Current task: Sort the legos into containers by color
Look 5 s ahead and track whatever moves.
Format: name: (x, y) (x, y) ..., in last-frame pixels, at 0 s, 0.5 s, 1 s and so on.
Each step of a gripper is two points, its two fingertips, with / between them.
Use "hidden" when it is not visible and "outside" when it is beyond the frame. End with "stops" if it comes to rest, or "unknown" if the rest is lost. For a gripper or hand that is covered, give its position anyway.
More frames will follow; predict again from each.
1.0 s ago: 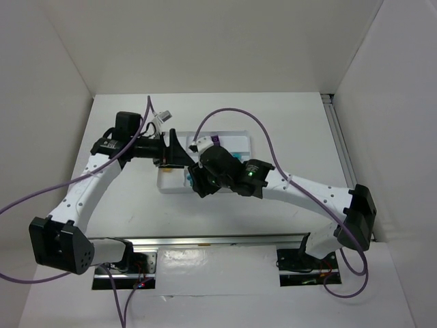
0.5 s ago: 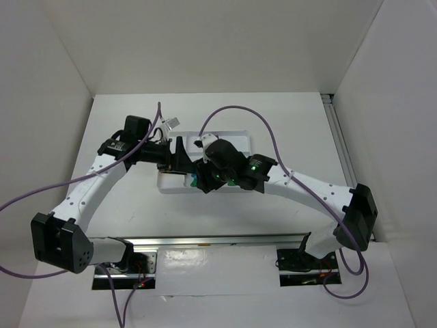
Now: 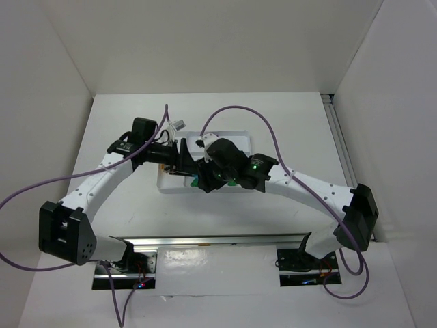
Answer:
long teal lego brick: (197, 178) (198, 178) (205, 179) (200, 172) (199, 170) (199, 169) (199, 169) (198, 167) (190, 164) (182, 168) (192, 166)
purple lego brick with orange-pink side: hidden hidden (211, 178) (206, 168) (204, 164) (204, 164) (204, 164) (220, 157) (225, 130) hidden (234, 141)
robot's left gripper: (195, 175)/(202, 173) (197, 174)/(201, 173) (198, 176)/(202, 174) (192, 166)/(194, 165) (194, 164)/(195, 163) (194, 163)/(195, 162) (194, 163)/(195, 163) (193, 162)/(193, 161) (182, 161)/(186, 159) (176, 164)/(182, 161) (185, 163)/(191, 161)
robot's right gripper: (199, 184)/(209, 178) (200, 184)/(210, 178) (196, 183)/(216, 171) (226, 155)/(236, 153) (207, 167)/(213, 163) (205, 166)/(207, 164) (203, 168)/(204, 168) (224, 156)/(226, 156) (224, 134)/(231, 134) (232, 144)/(240, 145) (226, 138)/(242, 137)

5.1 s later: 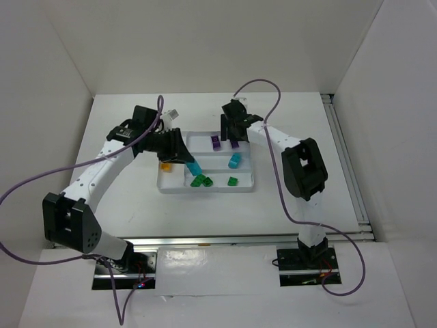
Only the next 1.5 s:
long teal lego brick: (194, 166) (208, 159) (215, 160) (216, 162)
robot's left gripper: (187, 162)/(193, 160) (204, 150)/(210, 149) (206, 154)/(219, 151) (190, 139)/(210, 136)
robot's right gripper: (226, 138)/(243, 137) (258, 134)/(274, 137) (267, 138)/(284, 142) (272, 138)/(294, 146)

